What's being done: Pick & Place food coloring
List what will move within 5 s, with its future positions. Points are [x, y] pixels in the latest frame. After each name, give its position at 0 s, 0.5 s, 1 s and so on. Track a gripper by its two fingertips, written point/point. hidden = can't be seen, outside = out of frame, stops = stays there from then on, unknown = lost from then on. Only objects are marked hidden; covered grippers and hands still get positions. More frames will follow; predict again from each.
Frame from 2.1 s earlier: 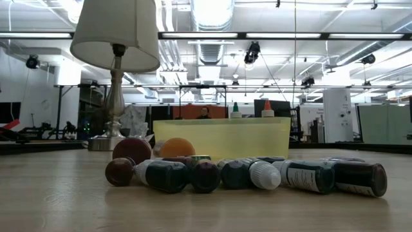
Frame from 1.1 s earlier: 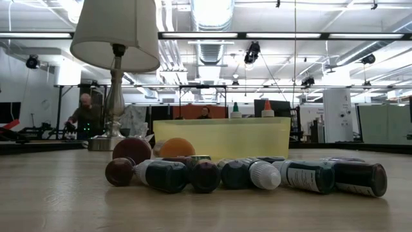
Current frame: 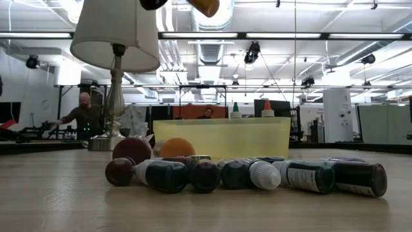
yellow food coloring bottle: [200, 1] [197, 35] [212, 66] [205, 104] [197, 123] [194, 126] [191, 130] stops
robot's left gripper: outside [190, 29]/[191, 23] [206, 57]/[208, 53] [202, 92]/[203, 91] [192, 108]/[193, 107] [192, 110]/[193, 109] [190, 117]/[192, 117] [190, 118]/[193, 118] [190, 110]/[193, 109] [197, 78]/[201, 74] [189, 35]/[189, 25]

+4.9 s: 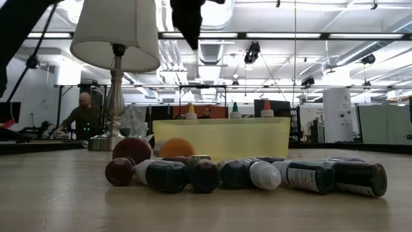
robot's left gripper: [192, 46]/[194, 38] outside outside [110, 80]/[84, 72] [113, 88]/[105, 77] [98, 98]/[109, 89] [130, 90]/[117, 80] [143, 94]/[117, 95] [152, 111]/[129, 112] [149, 112]/[128, 111] [144, 99]/[121, 97]

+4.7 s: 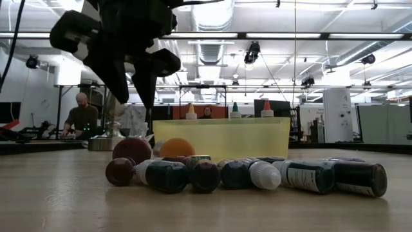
red food coloring bottle: [133, 153] [133, 153] [133, 153] [133, 153] [141, 148] [151, 138] [166, 111] [181, 84] [188, 88] [193, 99] [201, 116]
orange food coloring bottle: [174, 152] [174, 152] [174, 152] [174, 152] [179, 152] stops
robot's left gripper: [147, 104]/[128, 100] [149, 98]/[123, 98] [147, 123]/[121, 124] [149, 151]/[124, 154] [142, 158]/[127, 160] [147, 135]/[134, 136] [170, 79]/[162, 80] [179, 71]/[172, 73] [182, 80]/[175, 82] [189, 88]/[183, 90] [198, 98]/[191, 100]

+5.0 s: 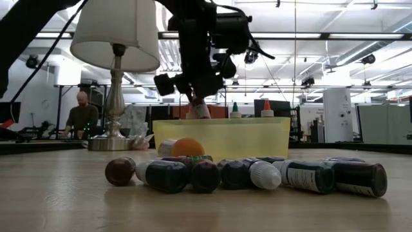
red food coloring bottle: [202, 117] [208, 119] [215, 121] [215, 124] [213, 127] [212, 130] hidden hidden hidden hidden [216, 131]
robot's left gripper: [198, 98]/[192, 101] [205, 99]/[199, 101] [211, 100]/[204, 102] [209, 105]/[203, 107] [212, 105]/[206, 107] [211, 109]/[204, 111] [209, 117]/[203, 119] [213, 116]/[204, 119] [215, 117]/[206, 120] [222, 111]/[213, 114] [221, 112]/[212, 115]

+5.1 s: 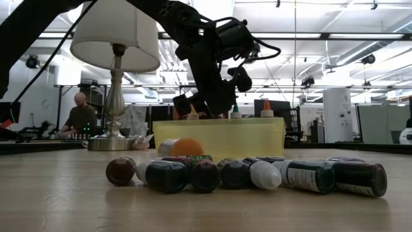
robot's left gripper: [221, 112]/[212, 116] [221, 105]/[208, 111] [225, 89]/[211, 97] [223, 34]/[213, 47] outside outside outside outside outside outside [158, 1]/outside

